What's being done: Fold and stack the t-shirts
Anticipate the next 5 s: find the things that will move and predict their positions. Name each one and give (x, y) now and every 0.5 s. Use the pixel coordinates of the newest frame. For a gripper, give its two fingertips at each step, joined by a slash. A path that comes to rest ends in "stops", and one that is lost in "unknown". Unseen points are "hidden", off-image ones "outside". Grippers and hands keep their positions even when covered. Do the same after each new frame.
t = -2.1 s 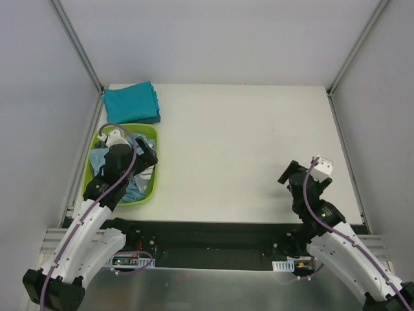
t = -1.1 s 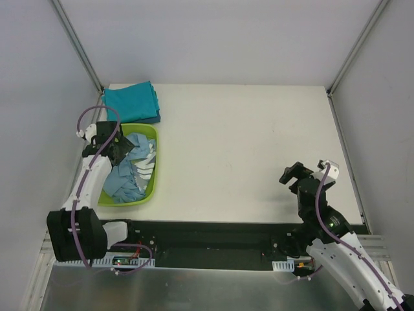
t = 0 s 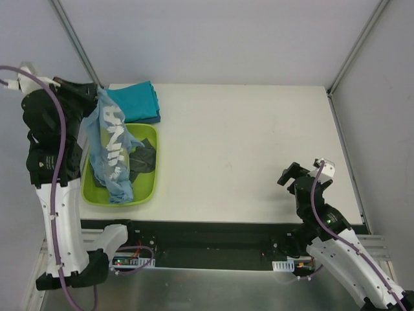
light blue printed t-shirt: (111, 144) (174, 121) (222, 147) (237, 159) (237, 159) (238, 160) (238, 160) (238, 148) (249, 130) (253, 164) (262, 161)
robot's left gripper: (96, 83)/(96, 83) (204, 34)/(204, 34) (258, 111)/(264, 112) (215, 145)/(236, 152) (186, 142)/(206, 144) (185, 149)/(199, 150) (189, 149)/(189, 149) (185, 129)/(185, 129) (148, 99)/(148, 100) (164, 77)/(164, 77) (178, 122)/(198, 123)
robot's right gripper: (286, 171)/(307, 180) (286, 171)/(307, 180) (289, 172)/(310, 182) (292, 175)/(314, 186) (279, 160)/(303, 167) (272, 138)/(294, 143) (267, 133)/(284, 134) (283, 123)/(283, 123) (334, 112)/(334, 112) (339, 96)/(340, 97) (289, 122)/(310, 123)

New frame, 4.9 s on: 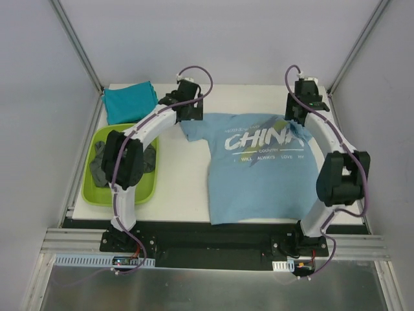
light blue printed t-shirt: (260, 163) (267, 154) (267, 150) (261, 149) (259, 145) stops
robot's left gripper: (177, 115)/(197, 115) (202, 105)/(222, 104) (211, 123)/(228, 121) (206, 167)/(225, 166) (222, 168)/(241, 169) (180, 185)/(201, 183) (180, 185)/(190, 183) (187, 183)/(187, 183) stops
robot's right gripper: (293, 116)/(311, 117) (282, 134)/(303, 141) (275, 165)/(294, 175) (266, 140)/(285, 148) (277, 125)/(297, 130) (295, 163)/(316, 174) (295, 165)/(316, 176) (308, 173)/(326, 190) (303, 179)/(317, 193) (308, 181)/(316, 189) (307, 180)/(307, 180)

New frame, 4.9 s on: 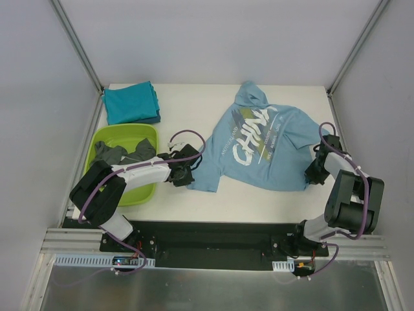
light blue printed t-shirt: (259, 144) (258, 142) (251, 136) (239, 157) (240, 162) (239, 162) (238, 160) (238, 160) (238, 166) (238, 171) (238, 172)
robot's left gripper: (186, 183)/(186, 183) (185, 177)/(185, 177) (175, 112)/(175, 112) (112, 73)/(113, 73) (148, 29)/(149, 29) (200, 87)/(200, 87) (201, 95)/(202, 95) (197, 91)/(197, 91) (191, 118)/(191, 118) (188, 145)/(188, 145) (189, 161)/(190, 161)
robot's right gripper: (308, 181)/(309, 182) (303, 166)/(303, 166) (341, 134)/(341, 134) (409, 130)/(409, 130) (374, 105)/(374, 105) (319, 123)/(319, 123) (311, 121)/(311, 121) (313, 115)/(313, 115) (317, 118)/(317, 118) (315, 129)/(315, 129) (314, 137)/(325, 142)

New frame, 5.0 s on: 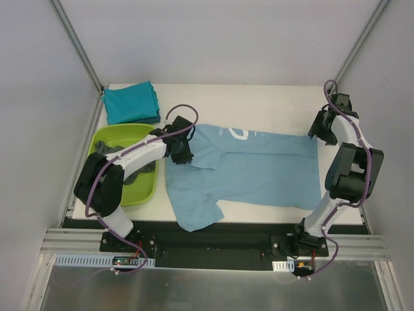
light blue printed t-shirt: (238, 172) (238, 172) (238, 172) (239, 169) (240, 159) (240, 156) stops
robot's left gripper: (188, 162)/(190, 161) (180, 164)/(202, 160) (188, 148)/(209, 146) (180, 141)/(199, 136) (185, 125)/(204, 119) (186, 124)/(208, 123) (173, 194)/(196, 194) (177, 206)/(190, 205) (186, 207)/(187, 207) (193, 197)/(194, 197) (194, 189)/(194, 189)
robot's right gripper: (313, 138)/(327, 143) (299, 137)/(321, 145) (280, 143)/(299, 148) (288, 133)/(304, 141) (293, 124)/(309, 131) (303, 135)/(324, 145) (303, 167)/(322, 181) (302, 168)/(322, 181) (302, 170)/(321, 183) (301, 179)/(319, 194) (300, 181)/(313, 198)

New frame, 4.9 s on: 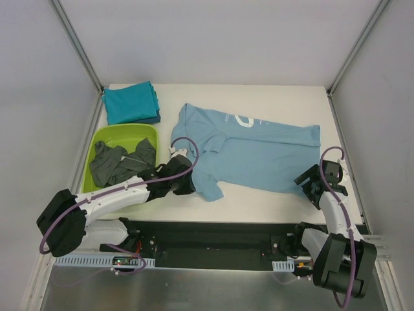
light blue printed t-shirt: (241, 154) (241, 154) (242, 153) (243, 148) (244, 143) (245, 140) (245, 139) (246, 138) (246, 138) (248, 145) (224, 155)
robot's left gripper: (195, 189)/(195, 189) (194, 189)/(194, 189) (196, 184)/(196, 184) (201, 154)/(201, 154) (199, 126)/(199, 126) (200, 114)/(200, 114) (200, 107)/(201, 107) (185, 104)/(205, 105) (199, 119)/(218, 116) (207, 117)/(223, 109) (215, 108)/(228, 97)
robot's right gripper: (298, 183)/(312, 200) (305, 183)/(309, 189) (306, 189)/(306, 189) (308, 174)/(308, 174) (310, 161)/(310, 161) (312, 158)/(312, 158) (312, 152)/(313, 153) (313, 133)/(329, 147) (280, 123)/(297, 130) (276, 137)/(292, 146) (218, 191)/(237, 193)

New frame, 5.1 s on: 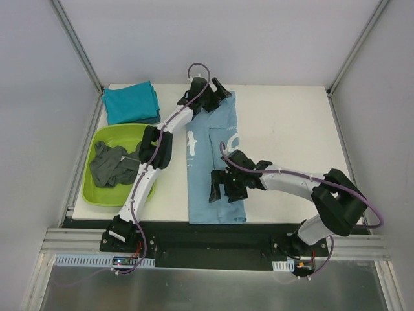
light blue printed t-shirt: (215, 157) (215, 156) (215, 155) (215, 154) (215, 154) (214, 154) (213, 154) (213, 154) (213, 154) (215, 154) (216, 147)
robot's left gripper: (220, 106)/(232, 95) (228, 103)/(239, 93) (228, 85)/(244, 80) (192, 134)/(212, 133) (184, 176)/(203, 175) (177, 197)/(197, 195) (174, 213)/(189, 211) (177, 216)/(186, 214) (181, 216)/(182, 216) (181, 215)/(181, 215) (186, 197)/(186, 197)
robot's right gripper: (210, 200)/(229, 200) (221, 189)/(240, 189) (226, 197)/(243, 197) (216, 211)/(230, 205) (208, 217)/(220, 214) (215, 221)/(225, 208) (225, 229)/(233, 213) (227, 225)/(234, 214) (231, 218)/(232, 216) (230, 218)/(230, 218) (230, 205)/(230, 205)

